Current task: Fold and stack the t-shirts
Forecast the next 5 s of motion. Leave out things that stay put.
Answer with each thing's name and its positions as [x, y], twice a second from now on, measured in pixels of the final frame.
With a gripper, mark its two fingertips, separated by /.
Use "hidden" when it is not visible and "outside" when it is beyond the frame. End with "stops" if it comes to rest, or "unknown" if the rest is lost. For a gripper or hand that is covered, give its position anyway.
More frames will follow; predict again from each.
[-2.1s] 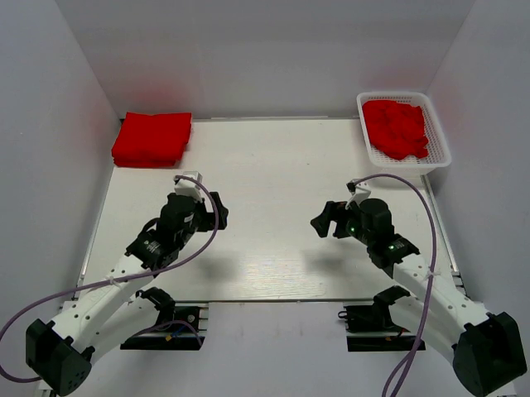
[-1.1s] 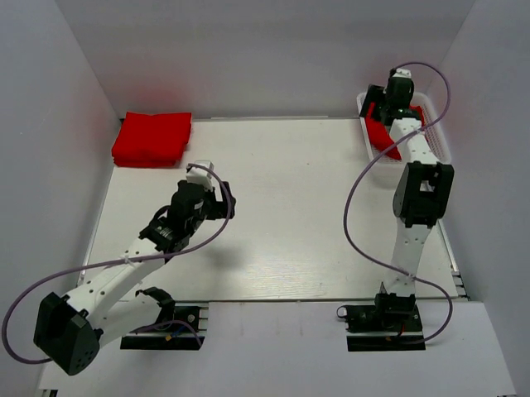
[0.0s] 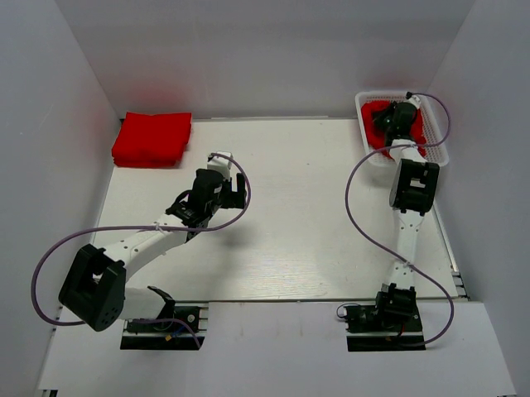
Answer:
red t-shirt: [393, 128] [386, 114] [377, 95] [298, 131] [287, 175] [286, 215] stops
robot's left gripper: [219, 188]/[245, 191] [216, 189]/[242, 192] [204, 199]/[231, 198] [186, 226]/[212, 219] [181, 235]/[206, 227] [188, 235]/[213, 227] [194, 224]/[220, 217] [221, 192]/[247, 188] [239, 183]/[257, 183] [251, 184]/[251, 184] [246, 170]/[246, 170]
robot's right gripper: [374, 114]/[374, 114] [394, 81]/[394, 81] [379, 55]/[379, 55] [312, 88]/[312, 88] [280, 164]/[282, 162] [289, 194]/[307, 189] [315, 196]/[339, 196] [319, 218]/[342, 219] [318, 231]/[342, 231] [310, 236]/[329, 235] [324, 223]/[324, 223]

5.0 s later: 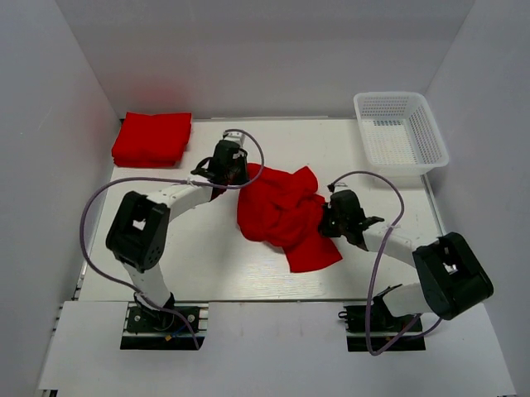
red t-shirt: [287, 213] [279, 179] [277, 171] [283, 171] [276, 152] [283, 120] [264, 207] [262, 208] [262, 208] [271, 201] [283, 192]
robot's left gripper: [248, 175]/[248, 175] [217, 140]/[217, 140] [167, 119]/[167, 119] [172, 109]/[172, 109] [210, 52]/[210, 52] [199, 109]/[199, 109] [182, 214]/[208, 206] [185, 202]/[211, 195] [189, 198]/[213, 192] [211, 182]/[234, 178] [223, 163]/[245, 160]
robot's right gripper: [319, 227]/[319, 227] [363, 171]/[363, 171] [402, 135]/[402, 135] [392, 108]/[392, 108] [363, 53]/[363, 53] [364, 127]/[364, 127] [332, 230]/[356, 230] [317, 200]/[341, 198] [293, 182]/[314, 180] [315, 175]/[336, 178] [323, 158]/[343, 161]

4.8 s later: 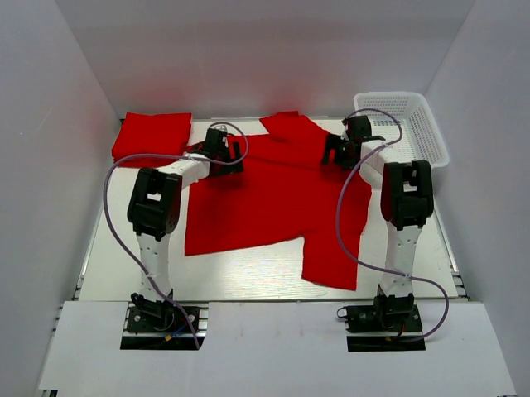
robot's left gripper: [219, 173]/[241, 169] [223, 157]/[245, 155] [186, 211]/[210, 201] [179, 255]/[201, 242] [190, 244]/[195, 241] [196, 242]/[196, 242] [196, 244]/[196, 244] [196, 242]/[196, 242] [196, 253]/[196, 253] [196, 253]/[196, 253] [193, 227]/[193, 227]
robot's right gripper: [322, 164]/[342, 168] [323, 157]/[343, 157] [317, 182]/[340, 180] [331, 202]/[355, 204] [335, 221]/[359, 224] [339, 245]/[364, 252] [334, 260]/[356, 270] [338, 265]/[338, 265] [355, 258]/[355, 258] [355, 265]/[355, 265] [344, 229]/[344, 229]

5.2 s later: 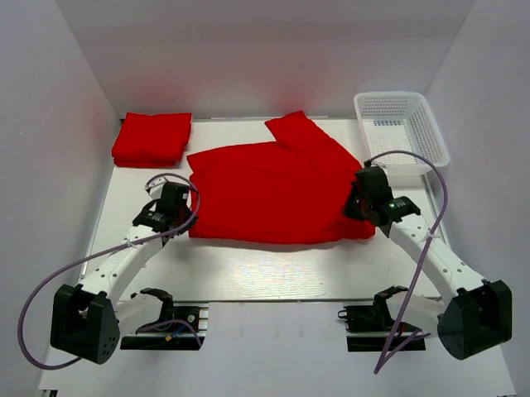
red t-shirt: [282, 187] [280, 181] [279, 178] [278, 177] [278, 175] [278, 175] [279, 176] [280, 184] [282, 213] stops
robot's left gripper: [190, 220]/[190, 220] [187, 210]/[187, 210] [184, 206]/[184, 206] [184, 202]/[184, 202] [179, 199]/[192, 188] [179, 175]/[198, 161] [198, 206]/[218, 194] [198, 216]/[217, 204] [184, 236]/[204, 223] [182, 228]/[203, 215] [180, 227]/[201, 213]
robot's right gripper: [345, 209]/[345, 209] [346, 187]/[346, 187] [342, 171]/[342, 171] [337, 165]/[337, 165] [326, 147]/[335, 150] [312, 148]/[332, 152] [322, 192]/[343, 197] [332, 204]/[352, 214] [335, 235]/[356, 244] [326, 224]/[347, 231] [323, 221]/[344, 227]

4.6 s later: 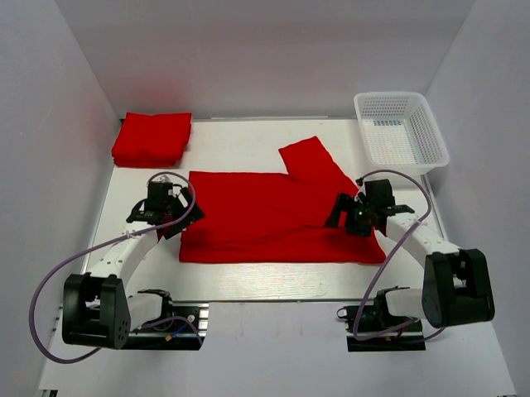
robot's right gripper: [325, 225]/[346, 231] [323, 219]/[344, 225] [333, 217]/[336, 218] [331, 218]/[343, 222] [332, 224]/[347, 230] [329, 222]/[345, 227] [325, 217]/[345, 224] [321, 213]/[341, 220] [323, 208]/[343, 217] [335, 214]/[335, 214] [333, 195]/[333, 195]

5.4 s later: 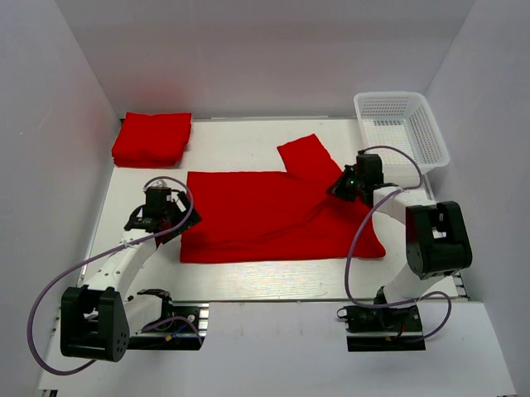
robot's left gripper: [178, 232]/[200, 218] [178, 232]/[199, 218] [178, 234]/[200, 220] [181, 245]/[203, 231] [183, 245]/[203, 231] [185, 241]/[204, 227] [177, 249]/[196, 235] [181, 243]/[191, 236] [187, 236]/[187, 236] [187, 224]/[187, 224] [173, 240]/[193, 224]
robot's right gripper: [328, 191]/[328, 191] [306, 183]/[306, 183] [296, 175]/[314, 178] [307, 198]/[327, 200] [307, 203]/[327, 206] [308, 206]/[328, 209] [308, 207]/[328, 210] [308, 209]/[328, 212] stops

